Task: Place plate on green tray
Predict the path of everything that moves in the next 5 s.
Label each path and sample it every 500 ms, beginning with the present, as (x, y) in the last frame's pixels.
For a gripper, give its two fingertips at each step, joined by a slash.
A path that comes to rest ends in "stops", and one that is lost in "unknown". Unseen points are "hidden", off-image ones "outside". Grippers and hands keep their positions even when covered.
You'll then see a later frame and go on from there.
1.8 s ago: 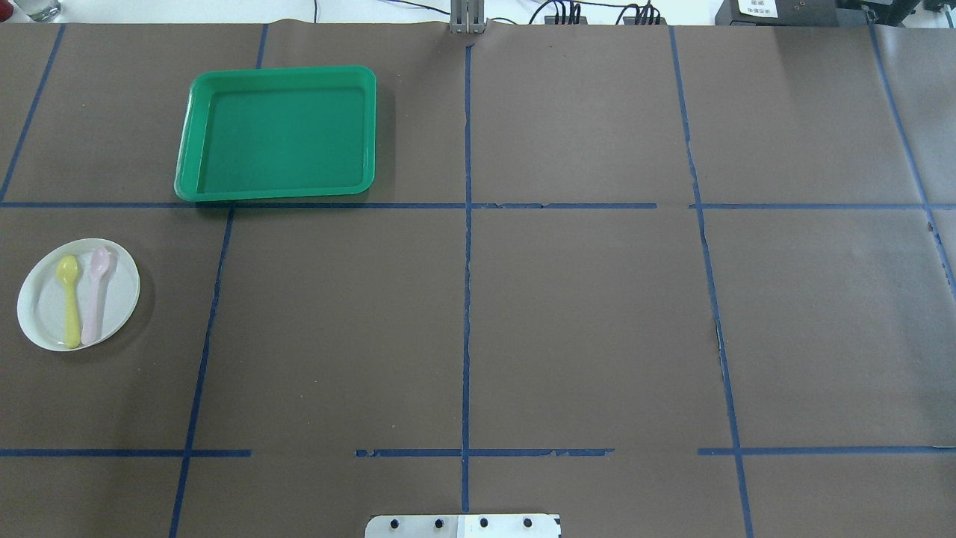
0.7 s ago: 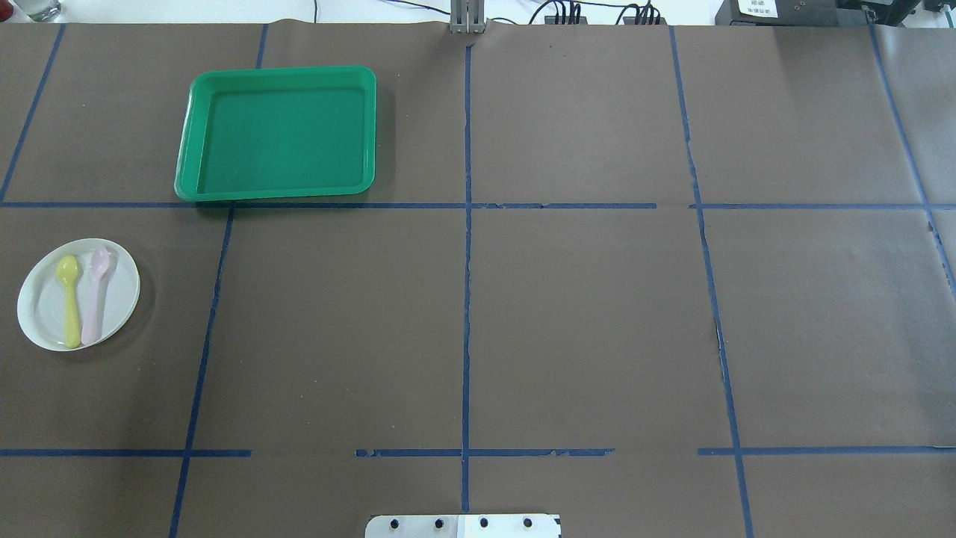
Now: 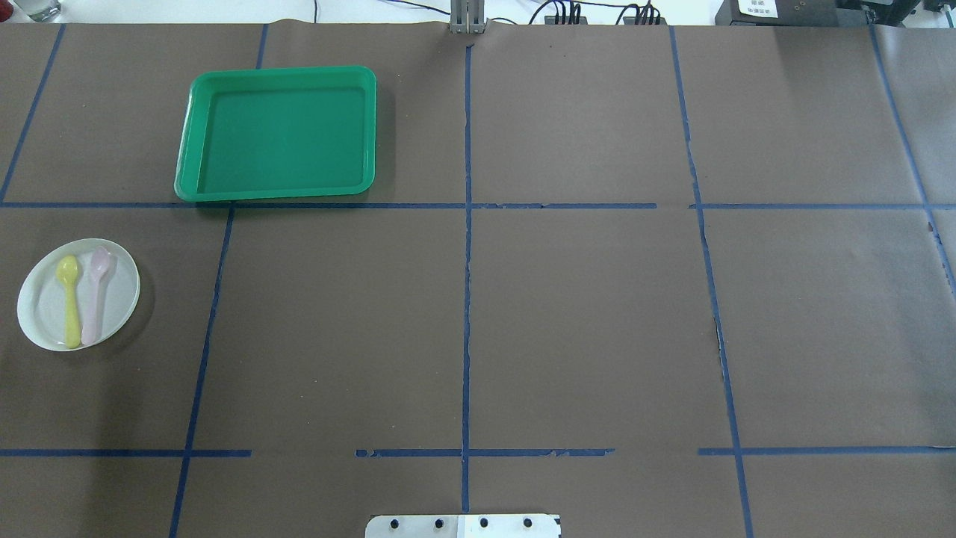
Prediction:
white plate: (79, 294) (79, 294) (79, 294) (79, 294) (79, 294) (83, 297) (87, 300) (85, 309) (74, 287) (115, 232) (171, 169)
yellow plastic spoon: (70, 297) (70, 297) (70, 297) (70, 297) (70, 297) (73, 299) (77, 300) (76, 309) (65, 289) (109, 233) (168, 169)
pink plastic fork: (96, 293) (96, 293) (96, 293) (96, 293) (96, 293) (99, 295) (104, 297) (103, 307) (93, 286) (135, 230) (191, 166)
robot's left gripper: outside outside/(11, 281) outside/(42, 280) (11, 291)/(50, 286) (20, 297)/(56, 294) (33, 299)/(48, 298) (37, 299)/(39, 299) (34, 301)/(35, 301) (16, 285)/(17, 285) (57, 203)/(59, 203) (129, 134)/(130, 133)

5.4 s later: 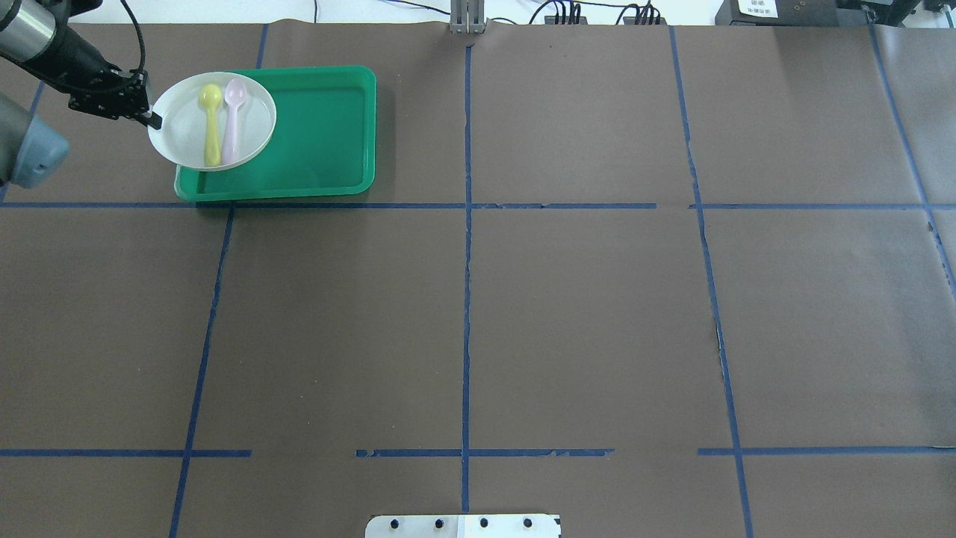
white plate: (212, 121) (238, 120) (270, 126) (289, 135) stops
yellow plastic spoon: (212, 121) (238, 120) (269, 128) (286, 136) (282, 136) (278, 137) stops
pink plastic fork: (233, 118) (257, 115) (288, 121) (304, 128) stops
robot's left gripper: (159, 127)/(160, 126) (186, 129)/(187, 129) (227, 142)/(228, 142) (243, 154)/(245, 154) (238, 154)/(239, 153) (233, 150)/(234, 150) (212, 151)/(237, 137) (160, 120)/(198, 99) (64, 66)/(111, 60) outside outside

